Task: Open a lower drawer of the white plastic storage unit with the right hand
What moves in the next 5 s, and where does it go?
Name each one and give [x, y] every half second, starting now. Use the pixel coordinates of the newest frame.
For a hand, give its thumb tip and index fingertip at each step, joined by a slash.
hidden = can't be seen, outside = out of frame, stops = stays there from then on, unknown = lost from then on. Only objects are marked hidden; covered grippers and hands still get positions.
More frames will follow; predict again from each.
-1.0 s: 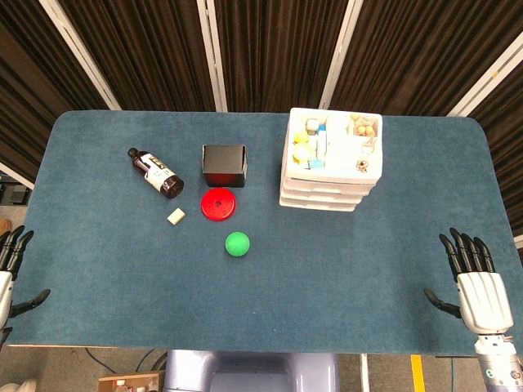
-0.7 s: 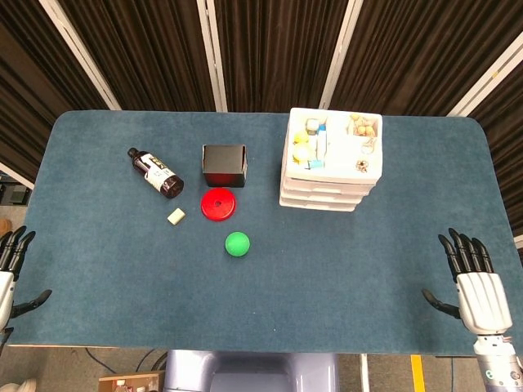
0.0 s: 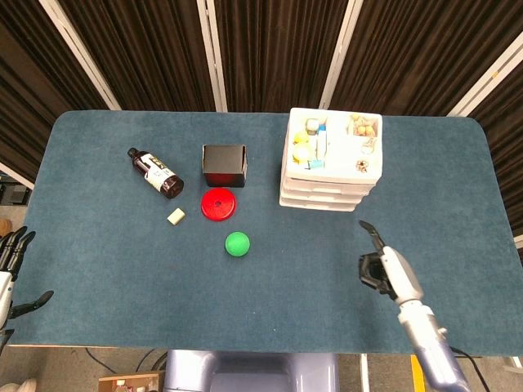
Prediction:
translucent plastic drawer: [322, 193] [322, 193] [322, 193] [320, 193] [313, 195] [311, 200] [310, 203] [310, 203] [310, 203] [309, 208] [308, 213]
right robot hand: [361, 258]/[360, 221] [316, 239]/[319, 207] [311, 226]/[316, 197] [309, 220]/[310, 196] [300, 218]/[299, 198] [295, 231]/[293, 209] [295, 241]/[295, 214] [308, 240]/[307, 209] [326, 231]/[321, 209] [329, 228]/[321, 220] [328, 240]/[319, 228]

